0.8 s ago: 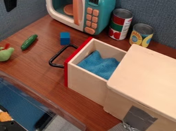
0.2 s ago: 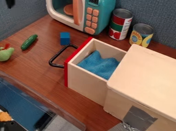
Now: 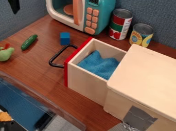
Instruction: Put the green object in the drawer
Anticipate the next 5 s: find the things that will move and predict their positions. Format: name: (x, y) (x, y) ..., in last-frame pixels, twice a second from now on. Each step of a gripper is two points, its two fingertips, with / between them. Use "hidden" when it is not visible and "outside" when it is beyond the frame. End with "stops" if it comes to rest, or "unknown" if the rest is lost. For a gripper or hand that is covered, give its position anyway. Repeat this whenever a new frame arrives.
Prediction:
green toy cucumber: (29, 42) (29, 42) (29, 42) (29, 42) (29, 42) (28, 42) (27, 34) (32, 19) (55, 27) (78, 40) (86, 52)
black robot gripper: (0, 11)/(15, 14) (12, 30)/(29, 32) (24, 42)/(41, 44) (23, 37)/(40, 39) (21, 39)/(38, 42) (22, 41)/(34, 43) (23, 34)/(31, 35) (28, 19)/(37, 20) (50, 27)/(61, 27) (71, 39)/(84, 39) (72, 44)/(88, 42)

